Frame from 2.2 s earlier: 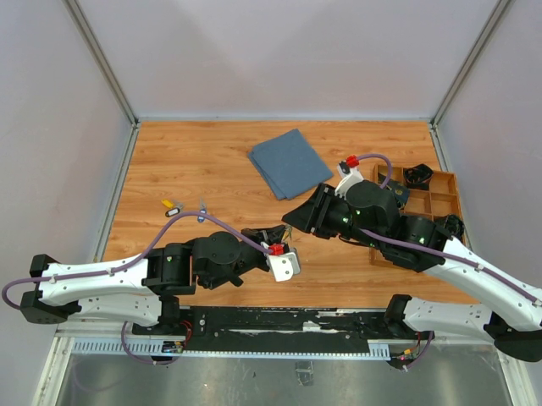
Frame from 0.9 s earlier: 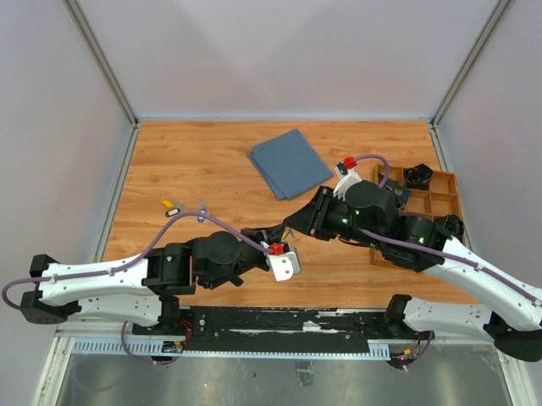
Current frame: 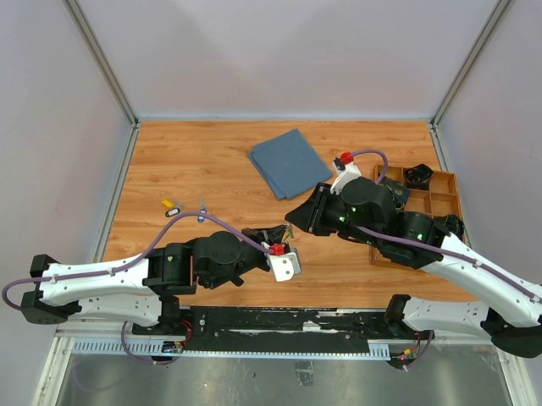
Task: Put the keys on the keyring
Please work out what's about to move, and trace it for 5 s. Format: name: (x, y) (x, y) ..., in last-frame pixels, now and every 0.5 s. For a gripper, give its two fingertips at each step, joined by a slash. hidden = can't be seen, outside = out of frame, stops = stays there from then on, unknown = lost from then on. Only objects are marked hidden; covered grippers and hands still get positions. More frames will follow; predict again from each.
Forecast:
robot's right gripper: (287, 215)/(291, 215) (287, 211)/(294, 211) (305, 213)/(312, 209) (300, 236)/(303, 229) (296, 237)/(297, 231) (295, 237)/(296, 232) (296, 232)/(297, 227) (291, 232)/(291, 227) (294, 234)/(294, 228) (297, 240)/(298, 233) (294, 236)/(295, 230)

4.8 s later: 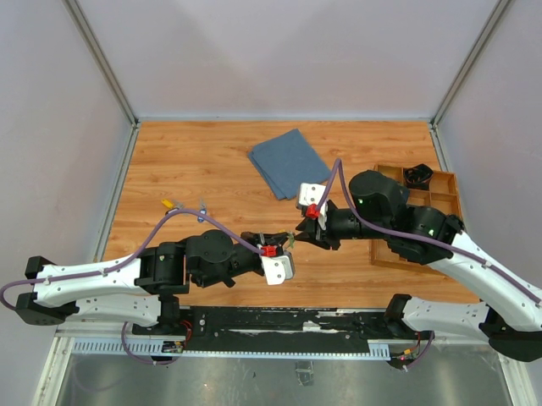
robot's right gripper: (294, 237)/(295, 230) (294, 232)/(295, 227) (291, 234)/(292, 229) (294, 237)/(294, 232) (294, 239)/(295, 234) (294, 235)/(295, 228) (293, 237)/(294, 229) (293, 236)/(293, 233) (294, 235)/(294, 234) (295, 231)/(295, 231) (310, 213)/(311, 212)

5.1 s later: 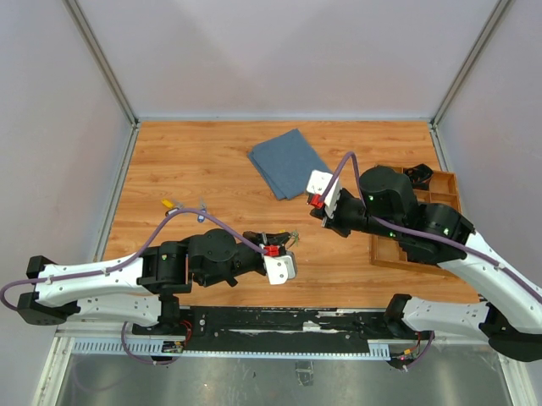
robot's right gripper: (311, 212)/(311, 211) (307, 229)/(308, 223) (300, 238)/(302, 227) (297, 232)/(298, 225) (296, 229)/(296, 226) (296, 230)/(296, 230) (299, 226)/(299, 225) (304, 229)/(304, 228) (304, 236)/(305, 228) (300, 228)/(305, 215) (293, 224)/(300, 217)

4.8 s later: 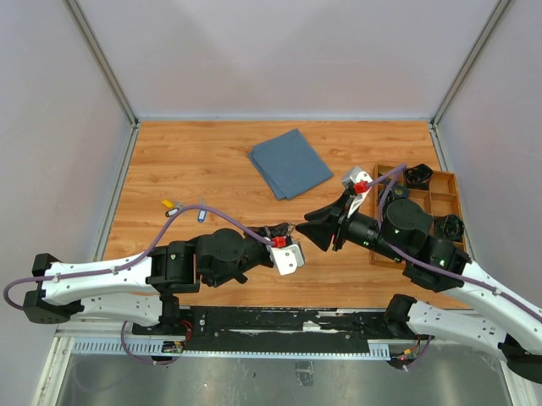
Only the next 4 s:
metal keyring with tagged keys: (290, 230) (288, 229) (285, 229) (289, 231) (303, 242) (317, 257) (309, 251) stops
robot's left gripper: (288, 226)/(288, 226) (288, 225)/(288, 225) (287, 224)/(288, 226) (282, 222)/(289, 234) (267, 205)/(279, 220) (265, 202)/(279, 218) (254, 202)/(269, 217) (236, 189)/(255, 200) (198, 186)/(227, 190)
robot's right gripper: (296, 224)/(303, 215) (291, 222)/(294, 220) (290, 222)/(290, 222) (295, 218)/(295, 218) (315, 220)/(316, 219) (323, 243)/(324, 242) (307, 231)/(315, 225) (323, 208)/(353, 200) (352, 202)/(386, 196)

